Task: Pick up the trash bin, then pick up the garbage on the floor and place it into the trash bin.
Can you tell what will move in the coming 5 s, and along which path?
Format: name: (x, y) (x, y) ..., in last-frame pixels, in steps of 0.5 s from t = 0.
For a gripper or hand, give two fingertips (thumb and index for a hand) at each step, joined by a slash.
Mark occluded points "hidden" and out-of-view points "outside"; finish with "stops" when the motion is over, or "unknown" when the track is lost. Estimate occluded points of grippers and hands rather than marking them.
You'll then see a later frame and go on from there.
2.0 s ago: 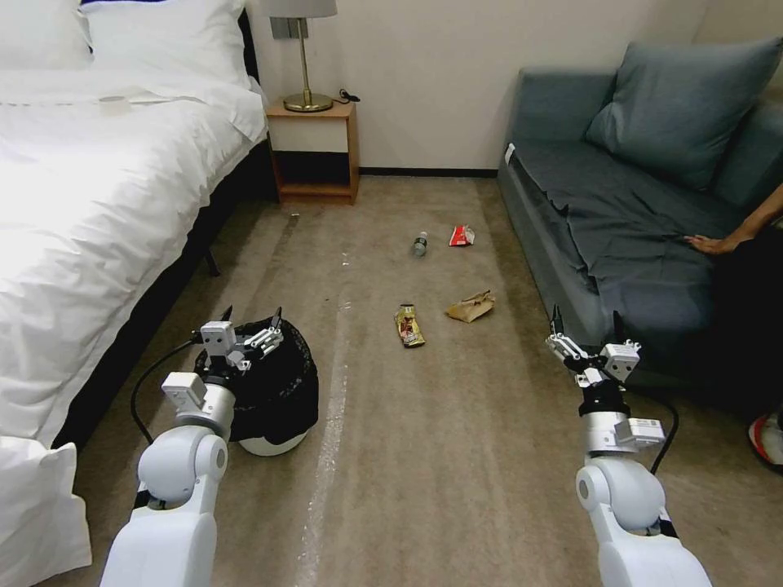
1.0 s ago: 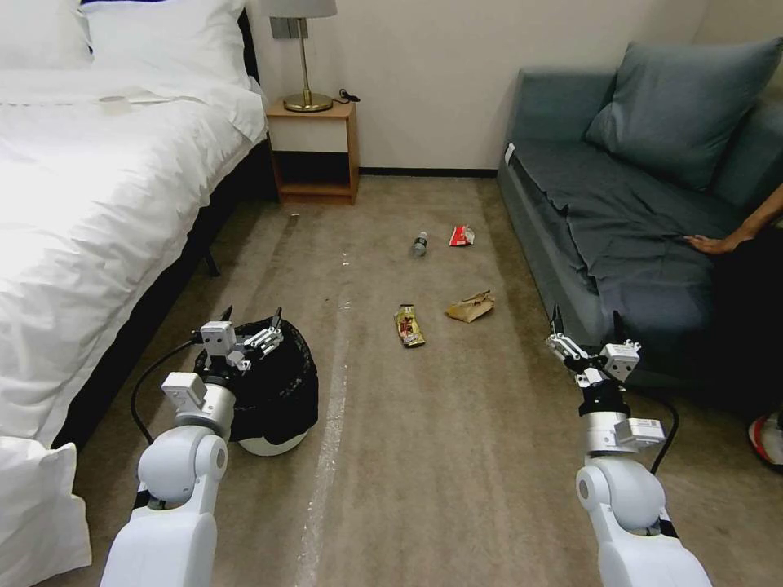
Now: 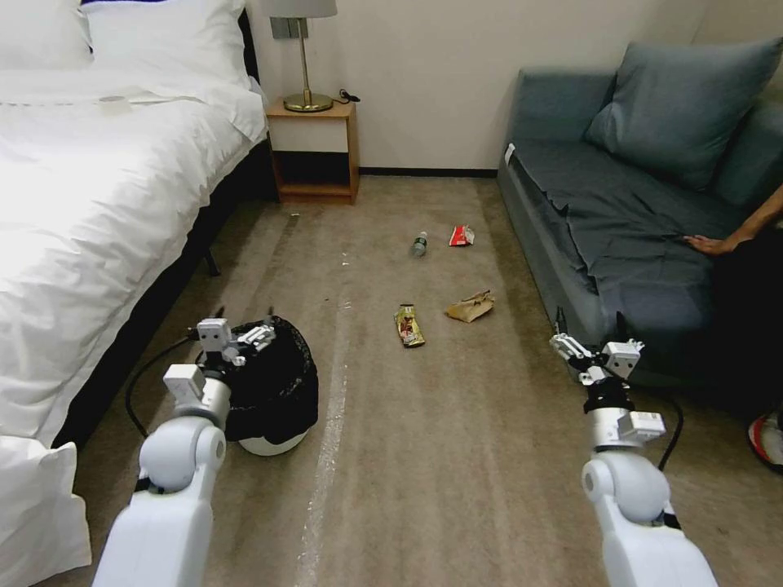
trash bin with black liner: (258, 385) (258, 385) (258, 385) (258, 385) (258, 385) (258, 385) (258, 386) (257, 386) (258, 385) (261, 374) (263, 347)
human hand: (696, 236)/(683, 237) (696, 236)/(684, 237) (696, 236)/(683, 237) (696, 236)/(683, 237) (696, 236)/(683, 237) (693, 235)/(681, 236) (686, 233)/(673, 234) (679, 230)/(665, 232) (674, 228)/(660, 231) stops
robot's left gripper: (214, 312)/(264, 311) (238, 296)/(289, 296) (211, 303)/(264, 308) (173, 348)/(223, 338) (161, 379)/(208, 356) (176, 395)/(218, 369) (205, 395)/(237, 371) (210, 398)/(220, 390) (212, 404)/(214, 403) (210, 373)/(212, 372) (208, 339)/(210, 339)
robot's right gripper: (622, 315)/(564, 311) (637, 323)/(582, 321) (574, 314)/(527, 319) (537, 329)/(492, 341) (551, 330)/(504, 338) (546, 336)/(500, 344) (537, 344)/(492, 352) (537, 345)/(492, 353) (542, 339)/(494, 346) (559, 322)/(509, 325) (571, 317)/(520, 325)

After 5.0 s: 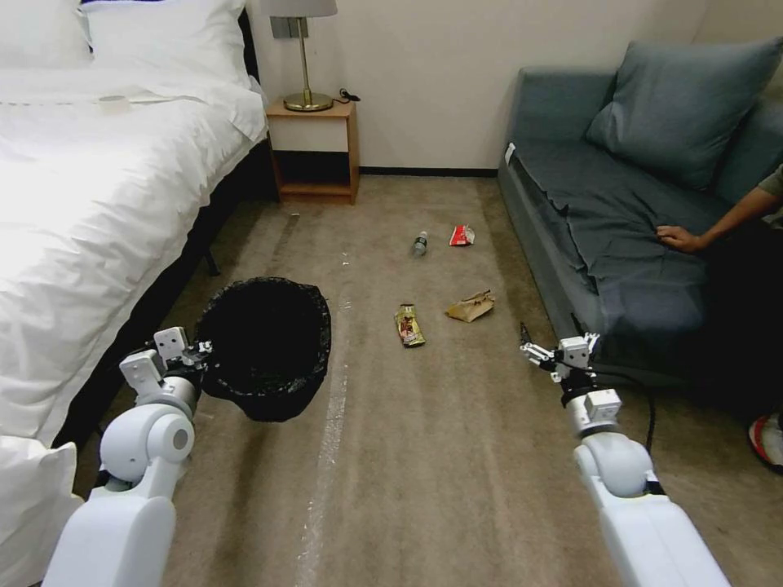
trash bin with black liner: (263, 347) (268, 346) (242, 352) (248, 351) (248, 351) (248, 350) (246, 350) (244, 351) (243, 352) (238, 352) (237, 353)
brown paper bag: (470, 307) (470, 307) (470, 307) (471, 310) (474, 320) (479, 337) (484, 356) (487, 370) (490, 384) (495, 398) (500, 409)
yellow snack wrapper: (409, 325) (409, 325) (409, 325) (409, 329) (410, 340) (412, 359) (413, 379) (414, 396) (415, 412) (417, 426) (420, 439)
human hand: (670, 226)/(657, 229) (668, 226)/(655, 229) (670, 226)/(657, 230) (673, 229)/(659, 232) (682, 238)/(669, 241) (698, 253)/(684, 256) (715, 268)/(702, 272) (728, 281)/(715, 285) (742, 294)/(729, 297) (757, 307)/(743, 310) (770, 318)/(756, 321)
robot's left gripper: (208, 339)/(210, 339) (211, 329)/(212, 329) (180, 336)/(182, 336) (189, 336)/(191, 336) (189, 337)/(190, 336) (187, 335)/(189, 334) (189, 336)/(191, 335) (184, 338)/(185, 338) (183, 336)/(185, 336) (182, 337)/(184, 336) (174, 338)/(175, 338)
robot's right gripper: (571, 317)/(520, 325) (583, 329)/(533, 333) (575, 331)/(524, 338) (577, 330)/(527, 337) (576, 332)/(526, 339) (576, 330)/(526, 338) (572, 334)/(523, 343) (563, 338)/(514, 348) stops

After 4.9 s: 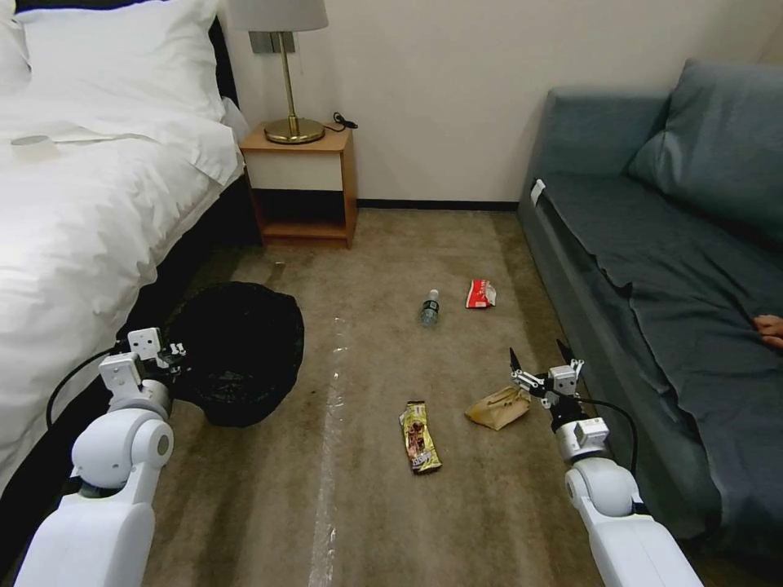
trash bin with black liner: (235, 352) (243, 356) (256, 362) (259, 365) (257, 366) (254, 368) (258, 366) (262, 365) (262, 368) (271, 370) (287, 371)
brown paper bag: (499, 408) (501, 414) (502, 415) (502, 415) (502, 415) (502, 415) (505, 415) (508, 415) (515, 412) (469, 373) (387, 311)
robot's left gripper: (176, 338)/(178, 338) (179, 341)/(181, 340) (201, 349)/(203, 349) (205, 352)/(207, 352) (204, 352)/(206, 352) (198, 355)/(200, 355) (201, 353)/(203, 352) (206, 350)/(208, 350) (208, 355)/(209, 355) (221, 360)/(223, 359) (235, 357)/(236, 357)
robot's right gripper: (559, 343)/(512, 351) (557, 343)/(510, 350) (540, 365)/(498, 355) (521, 387)/(485, 370) (529, 407)/(491, 389) (516, 415)/(481, 396) (525, 422)/(497, 407) (517, 415)/(508, 410) (519, 409)/(519, 408) (493, 342)/(493, 342) (398, 299)/(398, 299)

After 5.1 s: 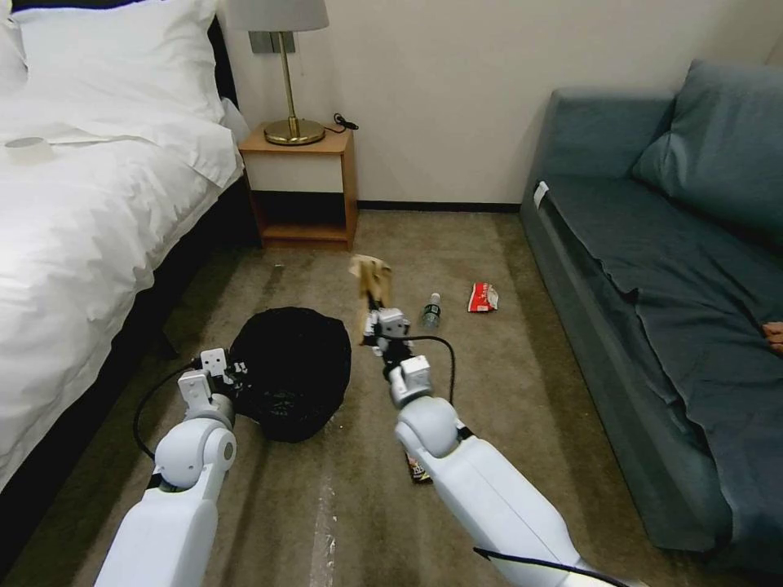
trash bin with black liner: (290, 372) (308, 368) (325, 364) (323, 366) (307, 363) (296, 363) (295, 366) (297, 369) stops
brown paper bag: (371, 298) (346, 309) (321, 320) (328, 378) (316, 379) (304, 379) (303, 382) (305, 385) stops
yellow snack wrapper: (421, 445) (421, 445) (421, 445) (421, 445) (421, 445) (421, 445) (421, 445) (421, 445) (420, 445) (422, 438) (428, 426)
robot's left gripper: (237, 357)/(238, 357) (252, 354)/(253, 353) (274, 350)/(275, 349) (272, 350)/(273, 350) (254, 349)/(255, 348) (244, 346)/(245, 346) (244, 351)/(245, 351) (245, 353)/(246, 353) (241, 359)/(242, 358) (246, 357)/(248, 357) (247, 356)/(249, 356)
robot's right gripper: (381, 296)/(381, 296) (328, 290)/(328, 290) (321, 317)/(320, 318) (335, 316)/(308, 326) (417, 293)/(371, 302) (421, 378)/(381, 384) (430, 422)/(392, 429) (439, 440)/(402, 449) (445, 453)/(410, 463) (437, 450)/(416, 456) (433, 446)/(432, 446)

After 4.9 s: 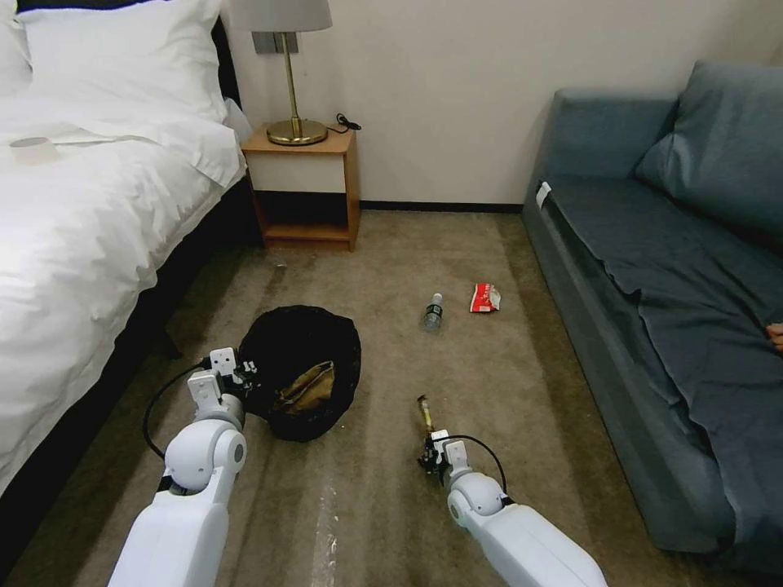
trash bin with black liner: (300, 372) (301, 373) (308, 375) (315, 372) (323, 370) (324, 368) (322, 367) (312, 366) (305, 361) stops
brown paper bag: (307, 386) (310, 389) (316, 391) (323, 389) (329, 387) (330, 385) (328, 384) (320, 383) (314, 378) stops
yellow snack wrapper: (428, 432) (428, 404) (395, 289) (348, 303) (326, 322) (331, 327) (325, 365) (312, 373) (307, 368) stops
robot's left gripper: (247, 356)/(248, 356) (249, 358)/(250, 357) (256, 360)/(257, 360) (262, 357)/(263, 357) (272, 356)/(273, 356) (272, 353)/(274, 353) (272, 354)/(273, 354) (265, 352)/(266, 352) (258, 347)/(260, 347) stops
robot's right gripper: (434, 447)/(428, 448) (433, 416)/(433, 417) (397, 306)/(397, 306) (336, 314)/(335, 315) (333, 344)/(333, 344) (349, 344)/(326, 351) (361, 348)/(318, 362) (421, 297)/(376, 301) (506, 316)/(459, 314) (530, 317)/(482, 314) (539, 324)/(491, 321)

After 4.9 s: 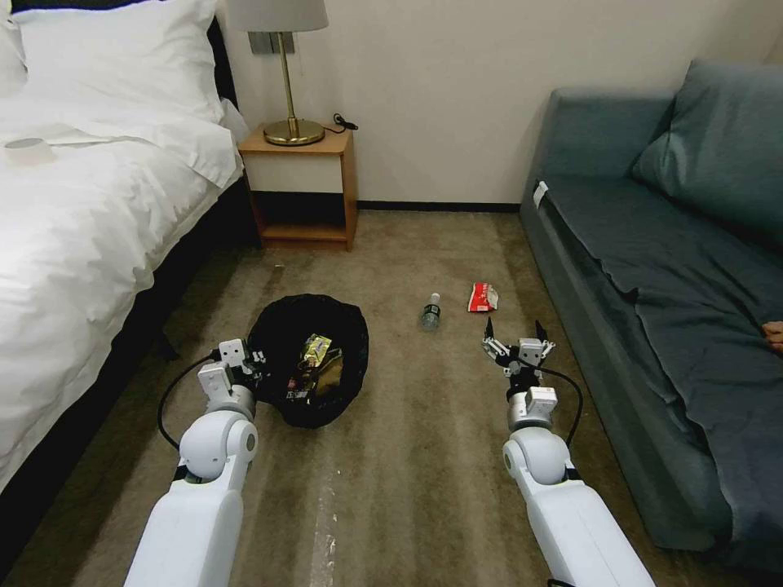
robot's right gripper: (538, 323)/(490, 320) (541, 324)/(494, 321) (541, 328)/(494, 325) (542, 329)/(494, 326) (543, 326)/(495, 323) (546, 326)/(498, 323) (543, 324)/(495, 322) (548, 322)/(500, 320) (553, 324)/(504, 322) (558, 331)/(509, 329) (557, 336)/(508, 335)

